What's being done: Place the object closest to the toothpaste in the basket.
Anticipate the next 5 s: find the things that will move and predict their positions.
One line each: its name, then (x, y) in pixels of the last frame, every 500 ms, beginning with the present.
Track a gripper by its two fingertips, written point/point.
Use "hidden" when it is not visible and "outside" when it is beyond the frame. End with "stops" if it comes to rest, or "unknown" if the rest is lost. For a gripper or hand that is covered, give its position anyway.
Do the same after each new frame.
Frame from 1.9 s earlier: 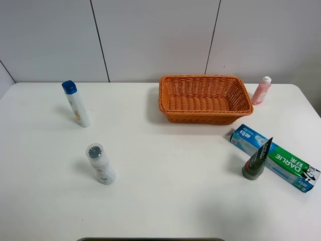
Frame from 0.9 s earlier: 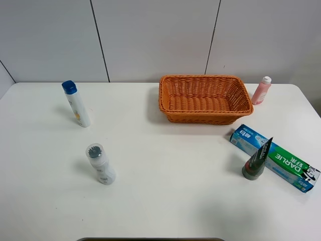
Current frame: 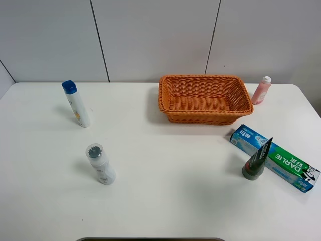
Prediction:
black robot gripper: outside (303, 109)/(320, 137) (271, 120)/(319, 147) (258, 133)/(304, 156) (248, 147)/(290, 166) (244, 152)/(284, 171) (239, 157)/(278, 175) (243, 159)/(274, 173) (252, 163)/(264, 168) (252, 163)/(264, 168) (256, 156)/(267, 162)

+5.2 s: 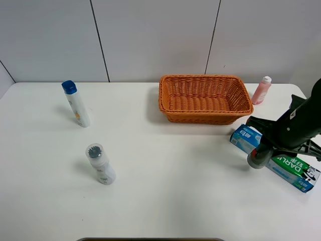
dark green face wash tube: (264, 151) (270, 140) (266, 120) (245, 88) (220, 80) (207, 80) (202, 89) (200, 98) (200, 98) (197, 98) (194, 99)
black robot gripper: (259, 149)/(271, 155) (265, 138)/(275, 144) (264, 118)/(271, 124) (244, 85)/(251, 90) (220, 78)/(227, 81) (205, 79)/(212, 80) (201, 88)/(208, 89) (198, 98)/(206, 97) (198, 98)/(206, 97) (195, 98)/(212, 97) (190, 99)/(223, 94)

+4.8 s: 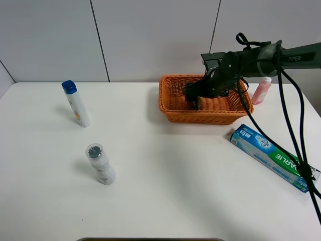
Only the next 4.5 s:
black robot gripper: (191, 100)/(222, 95) (189, 99)/(225, 94) (192, 79)/(231, 75) (221, 52)/(262, 48) (268, 25)/(304, 20) (317, 37)/(320, 33) outside outside outside outside

